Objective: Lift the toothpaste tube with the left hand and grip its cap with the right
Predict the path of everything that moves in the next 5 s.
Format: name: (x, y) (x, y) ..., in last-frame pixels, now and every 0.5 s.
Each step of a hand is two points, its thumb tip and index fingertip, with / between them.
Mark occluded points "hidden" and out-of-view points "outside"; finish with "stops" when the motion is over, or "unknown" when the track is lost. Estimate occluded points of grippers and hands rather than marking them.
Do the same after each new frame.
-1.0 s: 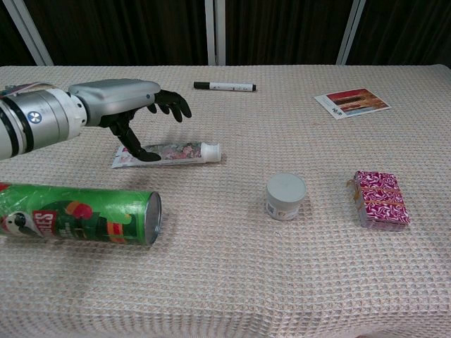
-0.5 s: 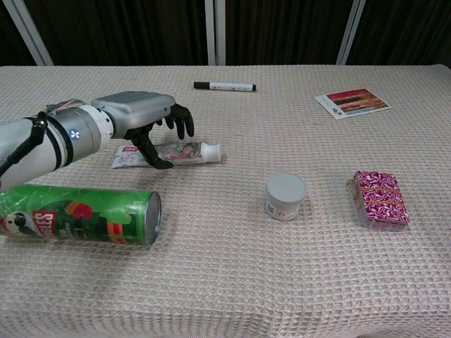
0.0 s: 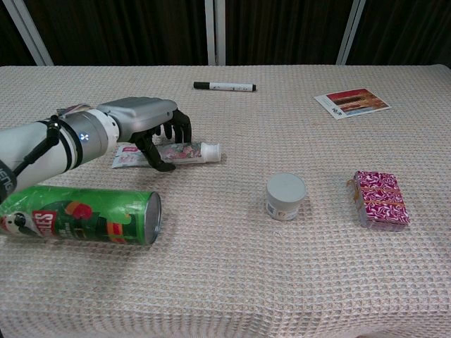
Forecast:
floral toothpaste tube: (169, 154) (164, 150) (171, 113) (209, 78) (233, 61) (243, 57) (244, 55) (239, 48) (232, 37) (228, 33) (227, 34)
left robot hand: (175, 168)/(188, 143) (172, 159)/(182, 137) (183, 119)/(190, 94) (215, 85)/(225, 50) (238, 70)/(251, 30) (247, 68)/(263, 26) (250, 67)/(266, 23) (249, 60)/(262, 17) (246, 48)/(254, 7) (246, 41)/(251, 4) (249, 42)/(252, 6)
right robot hand: outside outside outside (381, 37)/(395, 0) (357, 40)/(365, 0) (333, 40)/(333, 0) (323, 40)/(320, 0) (313, 38)/(313, 0) (302, 28)/(305, 0) (299, 16)/(300, 0) (296, 4)/(296, 0)

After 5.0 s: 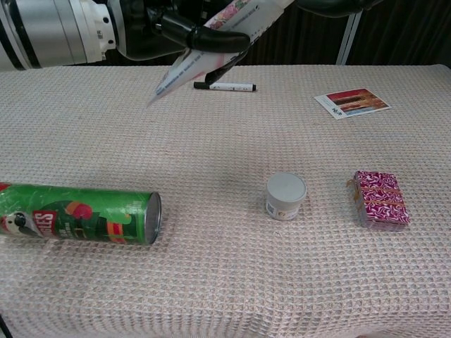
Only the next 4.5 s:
floral toothpaste tube: (227, 34) (226, 28) (222, 25) (220, 21) (219, 17) (213, 49) (202, 99) (197, 119) (195, 123) (195, 123)
left robot hand: (249, 42)/(252, 6) (245, 35)/(251, 6) (242, 32)/(248, 5) (239, 27)/(245, 3) (238, 21)/(243, 1) (231, 55)/(235, 32) (220, 107)/(222, 77) (213, 122)/(217, 98) (182, 91)/(190, 75) (149, 55)/(159, 38)
right robot hand: (296, 3)/(296, 0) (305, 15)/(309, 0) (316, 12)/(321, 0) (326, 24)/(332, 0) (329, 28)/(337, 0) (371, 11)/(380, 0) (414, 0)/(423, 0) outside outside outside

